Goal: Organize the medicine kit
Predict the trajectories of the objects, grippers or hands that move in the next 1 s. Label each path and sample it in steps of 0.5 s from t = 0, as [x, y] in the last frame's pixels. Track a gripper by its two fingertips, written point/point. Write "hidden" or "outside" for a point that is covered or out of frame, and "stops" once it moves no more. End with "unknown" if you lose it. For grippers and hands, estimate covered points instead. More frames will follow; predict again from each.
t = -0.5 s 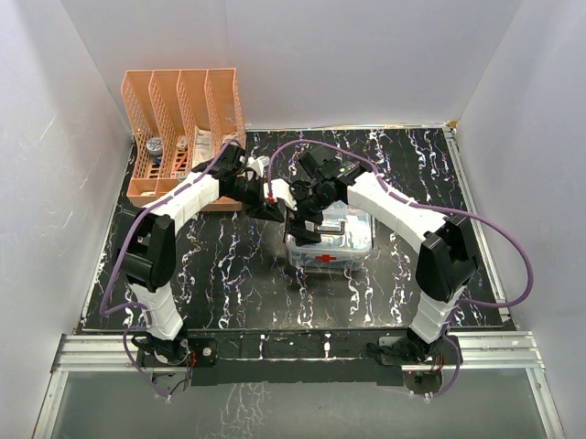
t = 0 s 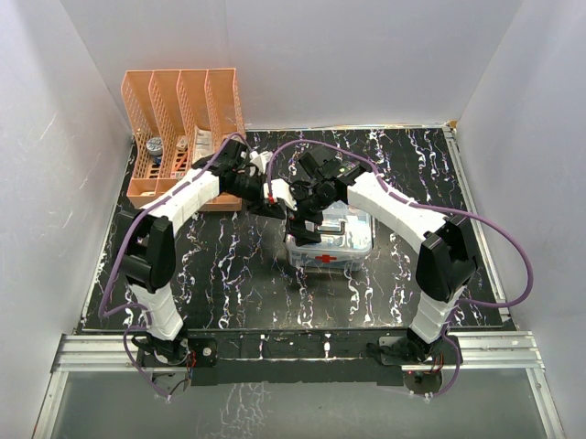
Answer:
robot's left gripper: [285, 216]/[285, 216] [252, 199]/[273, 198] [238, 198]/[264, 199]
robot's right gripper: [297, 244]/[293, 216] [308, 224]/[312, 197] [350, 195]/[376, 178]

